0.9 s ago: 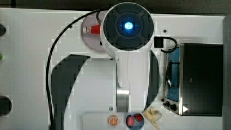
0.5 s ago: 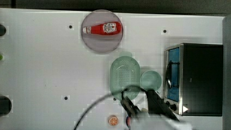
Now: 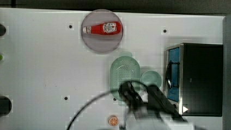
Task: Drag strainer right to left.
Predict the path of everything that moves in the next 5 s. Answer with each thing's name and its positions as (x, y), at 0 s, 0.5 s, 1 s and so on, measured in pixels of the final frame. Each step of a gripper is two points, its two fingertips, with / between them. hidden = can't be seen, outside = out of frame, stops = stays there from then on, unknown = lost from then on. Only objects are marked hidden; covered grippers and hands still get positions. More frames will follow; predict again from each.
green oval strainer: (125, 78) (125, 78) (125, 78) (125, 78) (123, 78) (112, 75) (97, 80) (87, 80) (76, 79) (65, 79) (53, 80)
robot gripper: (133, 101)/(145, 96) (123, 82)/(133, 81) (119, 77)/(126, 78) (116, 78)/(120, 78) (113, 77)/(117, 77) (101, 76)/(104, 77) (85, 80)/(89, 81) (74, 79)/(78, 80) (64, 78)/(67, 79) (53, 78)/(56, 79) (41, 80)/(45, 81)

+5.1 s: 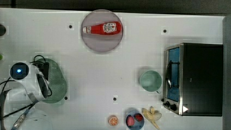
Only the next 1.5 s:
robot gripper: (39, 81)/(42, 82) (35, 81)/(39, 83) (40, 77)/(46, 78) (54, 67)/(63, 69)

